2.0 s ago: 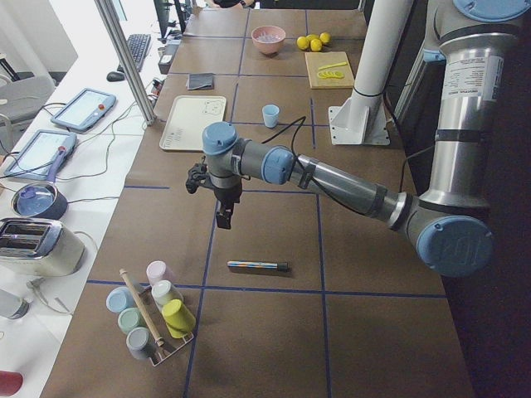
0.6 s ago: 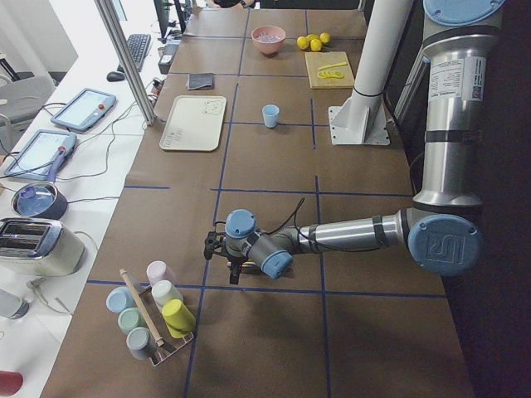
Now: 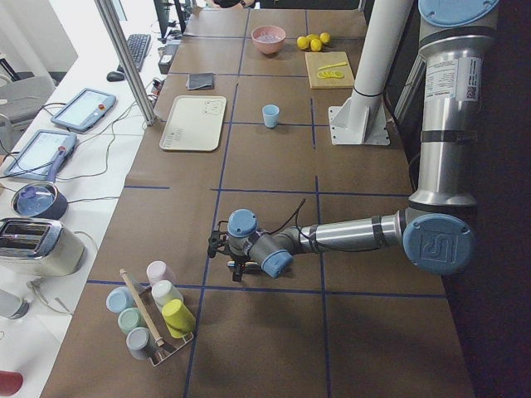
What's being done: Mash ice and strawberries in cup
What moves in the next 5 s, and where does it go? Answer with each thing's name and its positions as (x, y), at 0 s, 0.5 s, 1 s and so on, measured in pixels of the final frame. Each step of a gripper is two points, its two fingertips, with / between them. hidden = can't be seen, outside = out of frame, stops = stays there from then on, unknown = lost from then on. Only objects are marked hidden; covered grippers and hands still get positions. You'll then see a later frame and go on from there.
steel muddler with black tip: (258, 266) (257, 263) (245, 237) (229, 199) hidden hidden (269, 75) (269, 79) (270, 87) (273, 91) (275, 94)
robot's left gripper: (238, 278)/(243, 256) (239, 269)/(241, 261) (228, 242)/(231, 235) (212, 181)/(217, 176) (226, 126)/(233, 123) (249, 86)/(255, 84) (263, 65)/(269, 64) (267, 65)/(273, 65) (267, 72)/(272, 71) (272, 77)/(277, 76) (273, 81)/(278, 80)

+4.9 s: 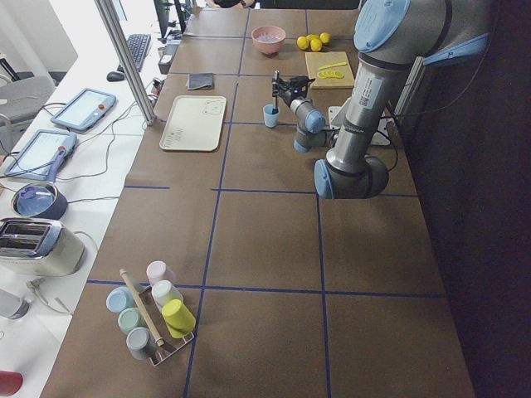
steel muddler with black tip: (275, 94) (275, 94) (273, 90) (270, 84) (264, 82) (254, 88) (244, 97) (245, 134) (246, 171) (246, 208) (247, 231)
robot's left gripper: (273, 80)/(278, 79) (273, 82)/(278, 81) (273, 76)/(278, 75) (267, 65)/(272, 63) (256, 72)/(261, 68) (241, 81)/(245, 76) (228, 91)/(232, 85) (220, 122)/(222, 116) (226, 162)/(227, 157) (228, 211)/(230, 205) (230, 246)/(232, 240)

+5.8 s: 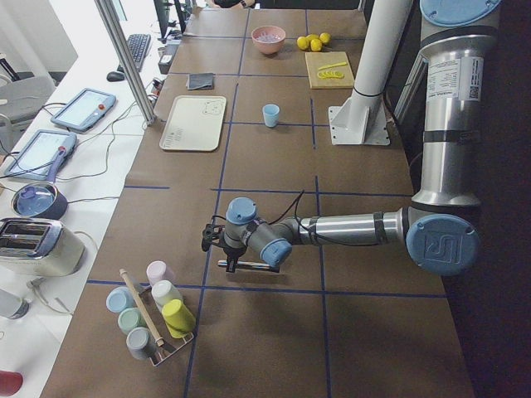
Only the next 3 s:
robot's left gripper: (230, 270)/(232, 263) (232, 276)/(234, 262) (227, 280)/(234, 255) (223, 291)/(232, 262) (232, 294)/(238, 263) stops

